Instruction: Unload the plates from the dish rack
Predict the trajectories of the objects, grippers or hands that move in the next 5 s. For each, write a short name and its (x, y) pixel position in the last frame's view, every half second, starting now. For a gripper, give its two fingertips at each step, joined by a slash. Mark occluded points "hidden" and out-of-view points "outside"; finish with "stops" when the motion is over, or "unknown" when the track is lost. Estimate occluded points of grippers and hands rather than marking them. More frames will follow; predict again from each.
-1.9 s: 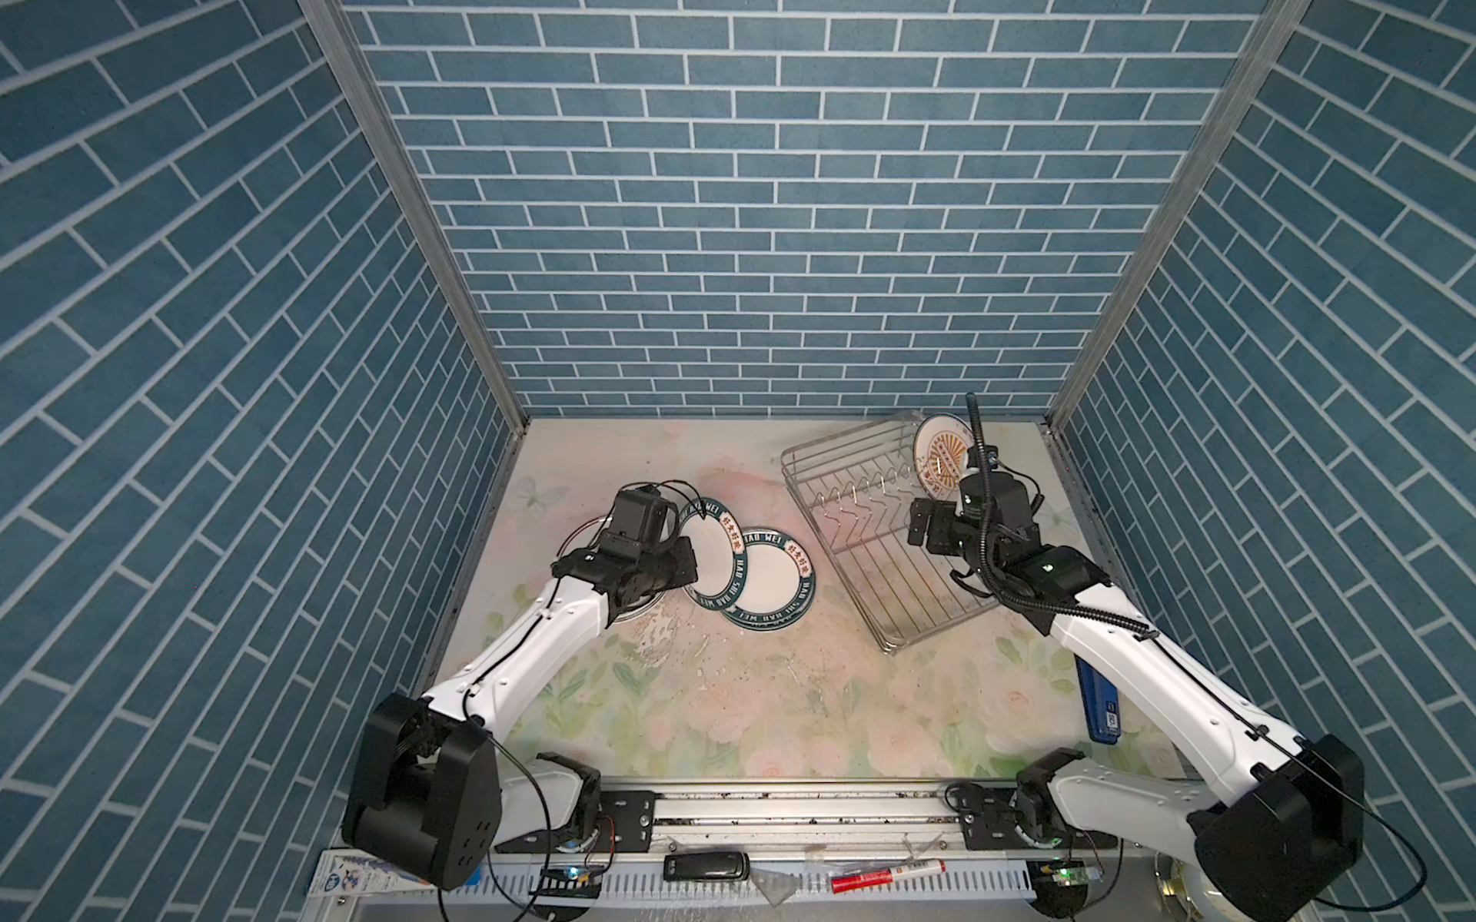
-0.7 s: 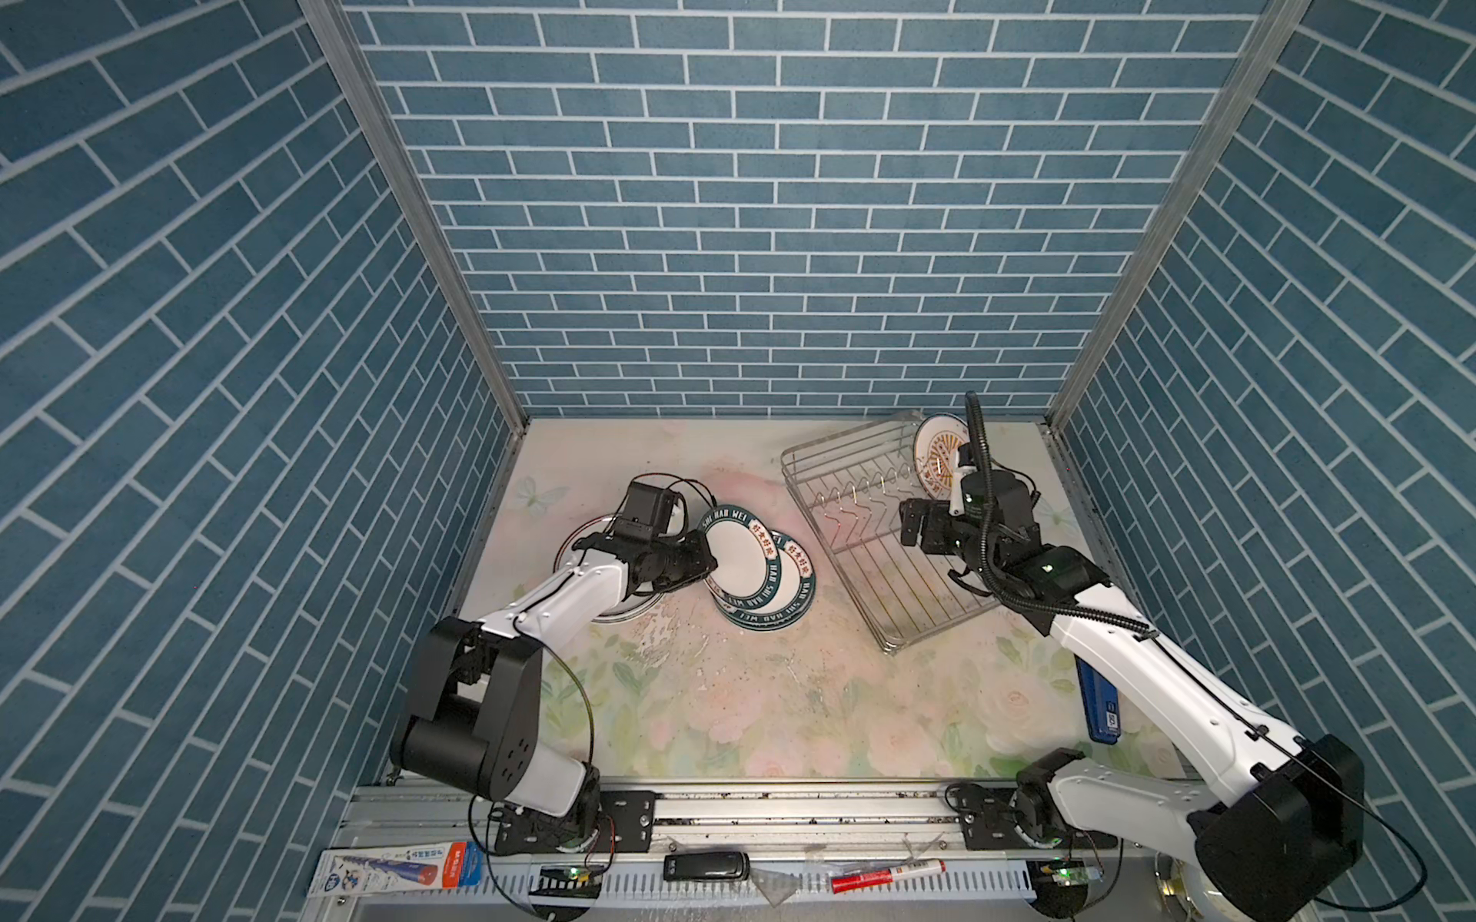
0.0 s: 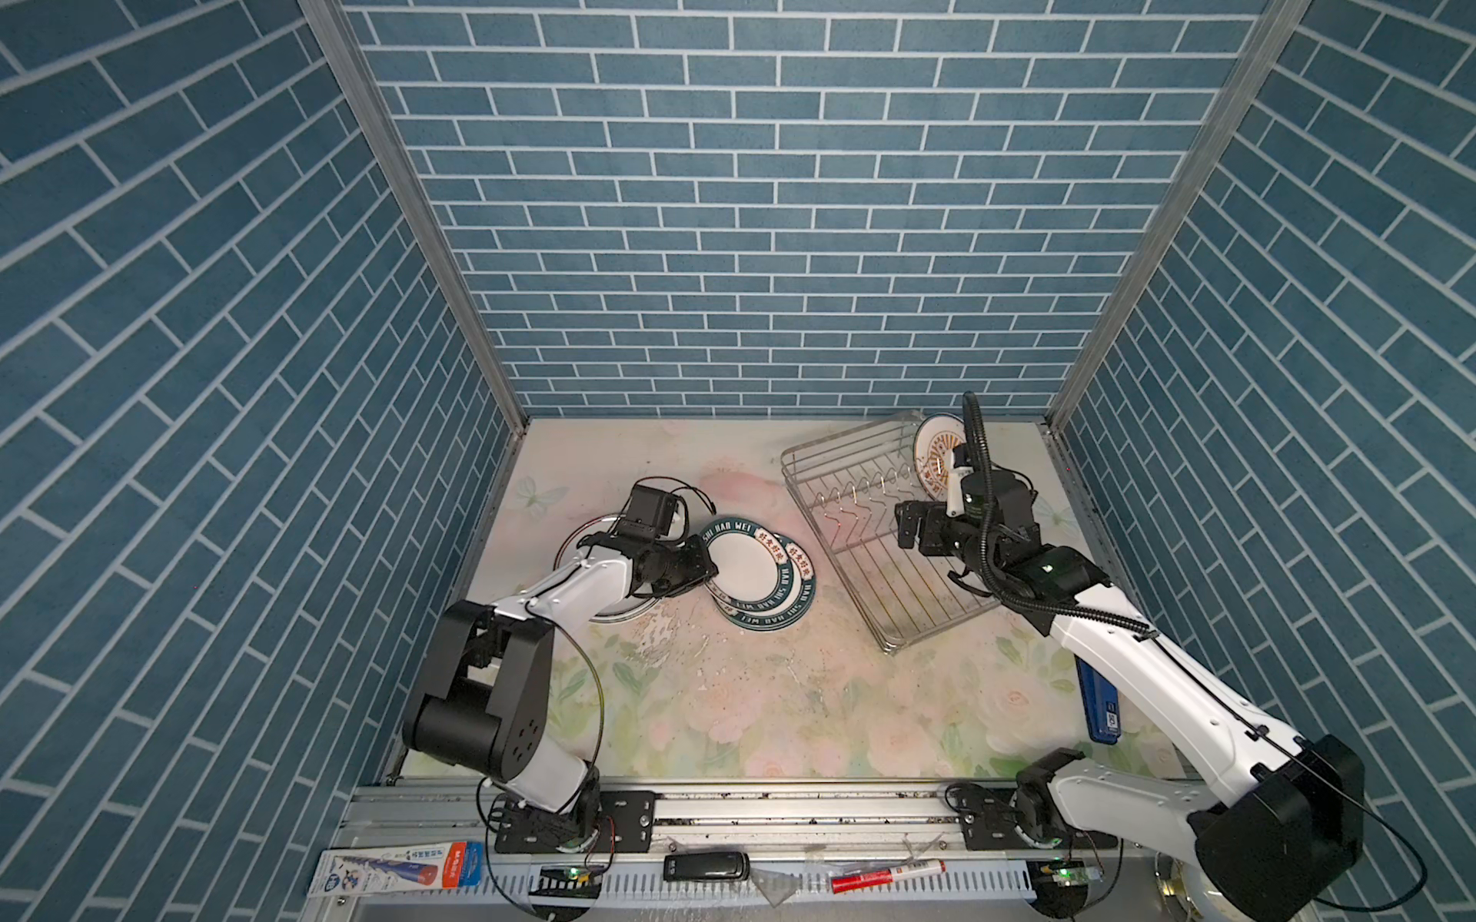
robot's left gripper: (709, 574)/(717, 570) (710, 578)/(722, 572) (707, 581)/(724, 574) (707, 581)/(728, 573) (707, 582)/(733, 575) (706, 585)/(734, 578) (692, 572)/(727, 565) (670, 554)/(722, 548) (663, 546)/(718, 539) stops
robot's right gripper: (897, 508)/(956, 509) (897, 508)/(956, 509) (896, 509)/(955, 509) (896, 509)/(954, 509) (896, 509)/(954, 509) (896, 509)/(954, 509) (910, 505)/(969, 508) (952, 458)/(1013, 468) (967, 436)/(1023, 441) (958, 451)/(998, 453) (961, 440)/(984, 441)

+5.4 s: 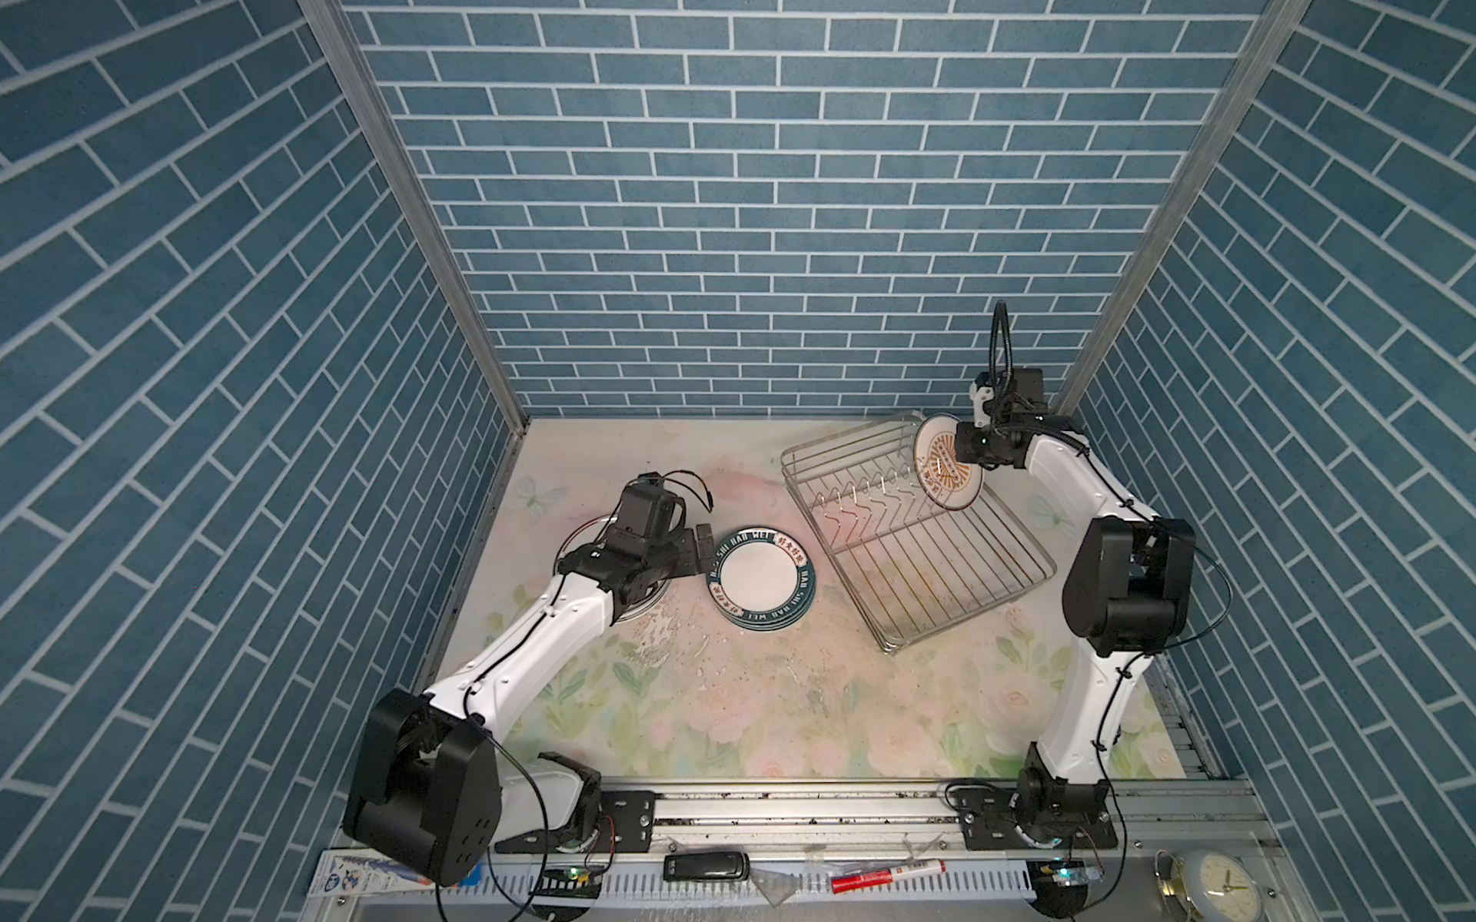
white plate with orange sunburst: (948, 461) (946, 461) (955, 466) (973, 454) (1001, 426) (952, 456) (874, 477) (814, 500) (779, 526) (757, 534) (760, 531)
robot's left gripper: (656, 551)/(712, 543) (660, 556)/(715, 548) (662, 556)/(717, 548) (660, 556)/(715, 548) (664, 554)/(718, 546) (672, 555)/(725, 547) (690, 551)/(739, 544) (707, 540)/(749, 535) (717, 538)/(745, 529) (728, 533)/(743, 528) (736, 534)/(742, 530)
robot's right gripper: (956, 445)/(969, 446) (959, 445)/(966, 444) (973, 452)/(977, 451) (993, 439)/(997, 438) (1023, 416)/(1028, 415) (980, 457)/(984, 458) (903, 478)/(904, 479) (844, 495)/(846, 496) (802, 520)/(804, 522) (786, 521)/(787, 523) (788, 518)/(790, 519)

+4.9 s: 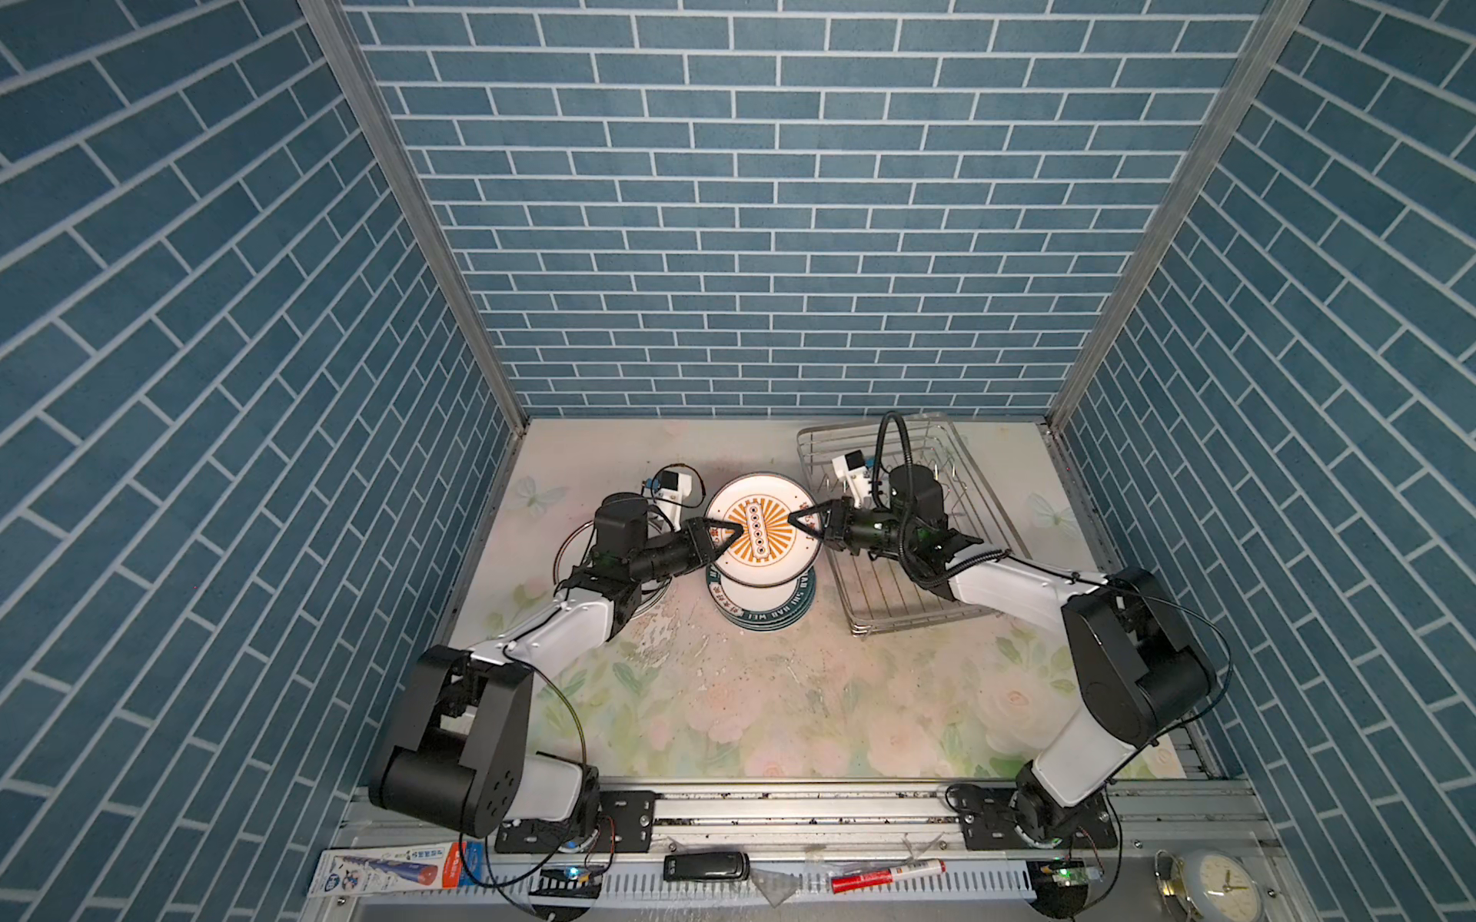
white plate with orange sunburst: (761, 530) (756, 532) (751, 534) (723, 547) (711, 559) (715, 558) (724, 557) (728, 560) (731, 562) (737, 564) (747, 565)
robot's left gripper: (736, 534)/(742, 531) (742, 530)/(744, 529) (738, 533)/(740, 532) (697, 548)/(700, 546) (686, 559)/(689, 558) (691, 557)/(694, 555) (698, 555)/(702, 553) (700, 562)/(708, 558) (698, 572)/(709, 565) (699, 577)/(713, 570) (704, 579)/(724, 571)
robot's right gripper: (788, 519)/(790, 521) (788, 521)/(795, 525) (796, 517)/(816, 523) (865, 500)/(919, 502) (926, 499)/(991, 503) (923, 516)/(987, 517) (917, 520)/(980, 521) (914, 518)/(976, 520) stops

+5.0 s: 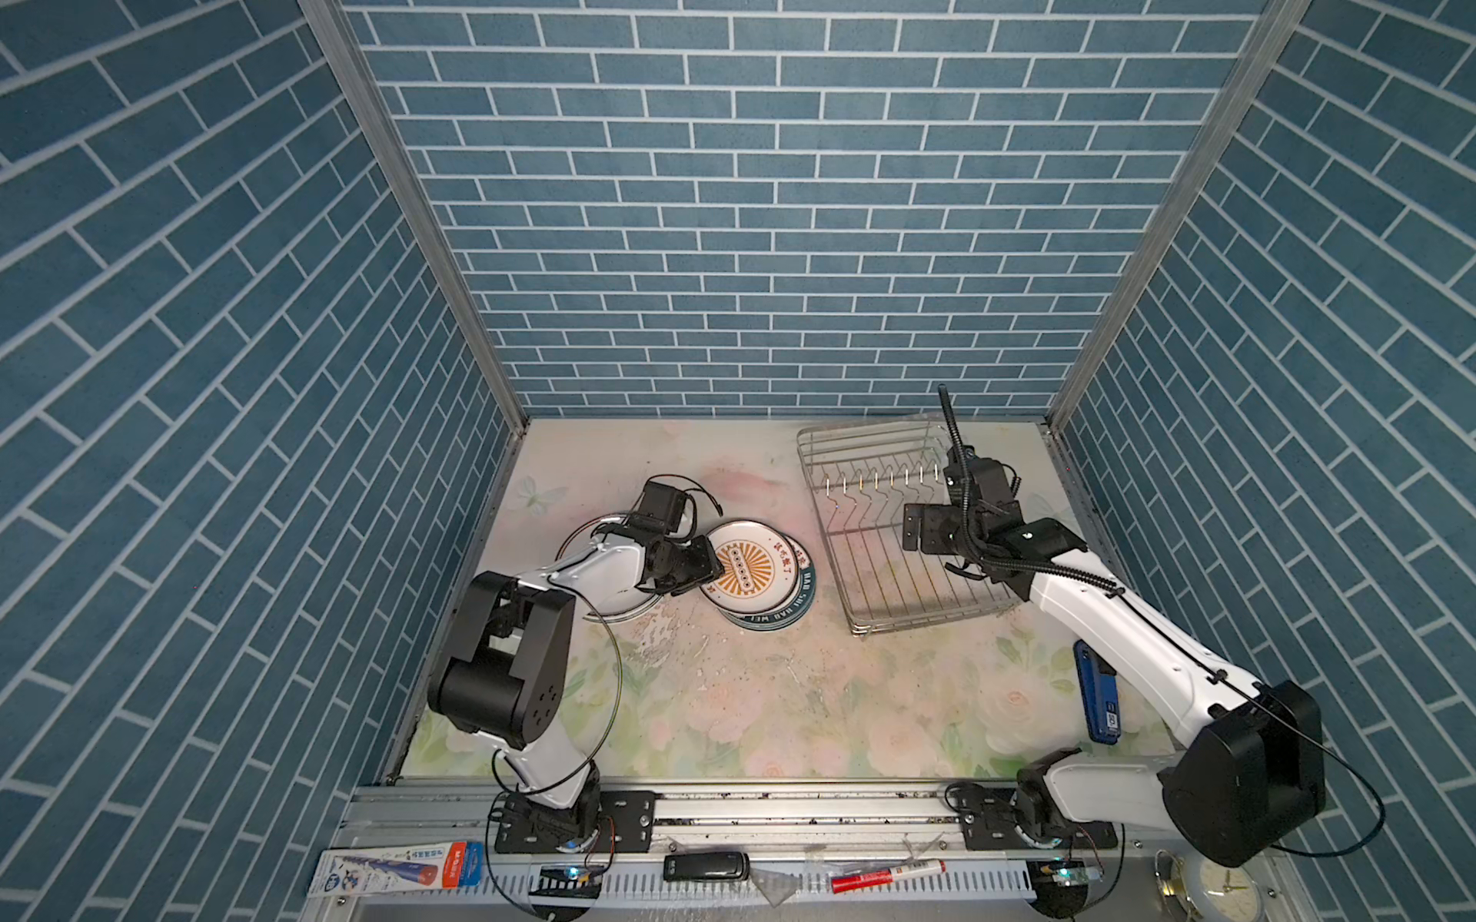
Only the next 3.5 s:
robot's left gripper: (704, 579)/(724, 571) (710, 580)/(733, 573) (704, 584)/(730, 578) (676, 552)/(711, 548) (611, 544)/(672, 538) (588, 544)/(649, 547) (567, 558)/(627, 555) (555, 557)/(615, 550)
robot's right gripper: (907, 520)/(967, 521) (906, 520)/(966, 521) (906, 520)/(965, 521) (916, 499)/(976, 503) (959, 492)/(1026, 498) (1001, 534)/(1071, 543) (997, 533)/(1059, 546) (999, 521)/(1060, 532)

